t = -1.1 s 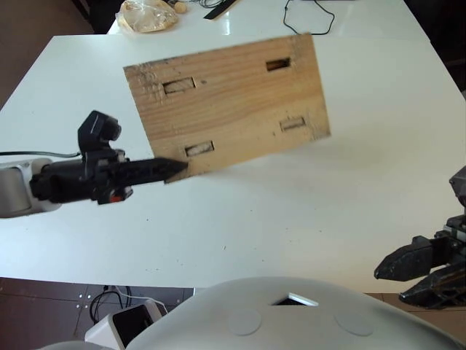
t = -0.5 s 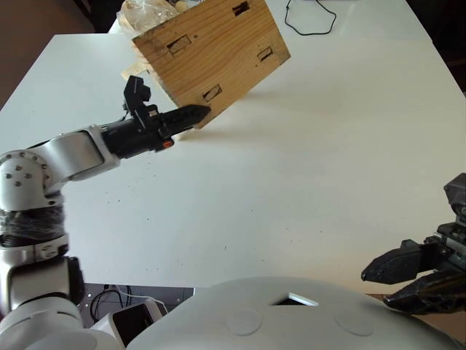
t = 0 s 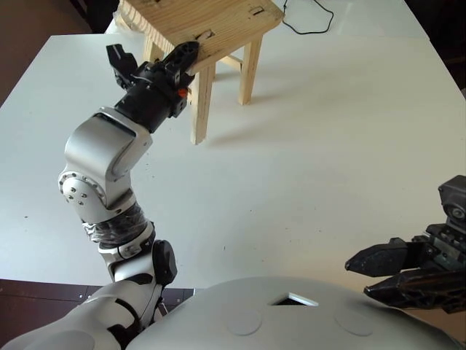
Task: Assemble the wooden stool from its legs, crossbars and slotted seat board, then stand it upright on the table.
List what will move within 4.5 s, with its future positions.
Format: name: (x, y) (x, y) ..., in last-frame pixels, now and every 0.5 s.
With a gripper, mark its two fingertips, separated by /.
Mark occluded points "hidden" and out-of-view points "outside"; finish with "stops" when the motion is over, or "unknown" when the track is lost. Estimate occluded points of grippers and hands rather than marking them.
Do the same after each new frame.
wooden stool: (202, 45) (188, 60) (191, 63) stops
left gripper: (199, 42)/(199, 54) (178, 65)/(181, 77) (174, 67)/(177, 87) (174, 58)/(180, 84) (178, 64)/(185, 94) (195, 120)/(201, 134) (208, 85)/(197, 74) (165, 127)/(190, 127) (147, 147)/(186, 150) (154, 138)/(191, 140)
right gripper: (345, 266)/(364, 290) (339, 257)/(357, 280) (332, 246)/(347, 268) (326, 249)/(340, 270) (321, 251)/(335, 272) (315, 240)/(326, 260) (301, 177)/(304, 189) (336, 125)/(328, 129) (347, 134)/(336, 135) (349, 131)/(336, 132)

